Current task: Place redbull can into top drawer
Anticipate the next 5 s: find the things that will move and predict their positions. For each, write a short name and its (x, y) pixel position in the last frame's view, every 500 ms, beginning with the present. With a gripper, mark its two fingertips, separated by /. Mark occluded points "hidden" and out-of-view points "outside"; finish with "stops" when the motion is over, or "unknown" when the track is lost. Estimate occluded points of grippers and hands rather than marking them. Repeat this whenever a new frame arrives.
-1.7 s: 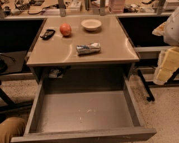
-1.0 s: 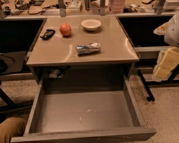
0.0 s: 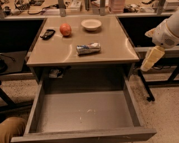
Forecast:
robot gripper: (143, 70)/(145, 34) (131, 60)/(132, 28) (118, 55)/(117, 24) (107, 52)/(104, 22) (101, 52)/(97, 24) (99, 53)/(93, 26) (96, 54)/(89, 29) (94, 56)/(86, 31) (93, 57)/(84, 33) (91, 59)/(82, 34) (88, 58)/(81, 38)

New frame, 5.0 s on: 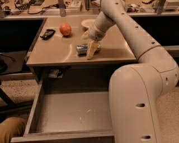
silver and blue Red Bull can: (88, 49) (88, 48) (88, 47) (87, 46) (86, 49) (86, 51) (85, 54) (85, 63) (84, 73) (82, 89) (80, 93)
robot gripper: (88, 58)/(81, 38) (86, 55)/(82, 42) (85, 53)/(82, 42) (85, 53)/(81, 42) (84, 56)/(80, 44) (83, 60)/(79, 46) (82, 64)/(77, 48) (81, 72)/(77, 56) (81, 83)/(76, 67) (80, 97)/(75, 83) (78, 102)/(74, 88)

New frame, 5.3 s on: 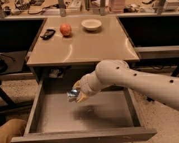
silver and blue Red Bull can: (80, 94) (79, 99) stops
robot gripper: (77, 102)/(73, 88) (76, 107)/(73, 94) (76, 108)/(73, 95) (76, 108)/(73, 95) (76, 108)/(74, 95) (79, 113)/(74, 90) (82, 117)/(74, 85) (89, 117)/(83, 82) (96, 117)/(93, 80) (107, 114)/(108, 74) (111, 112)/(114, 71)

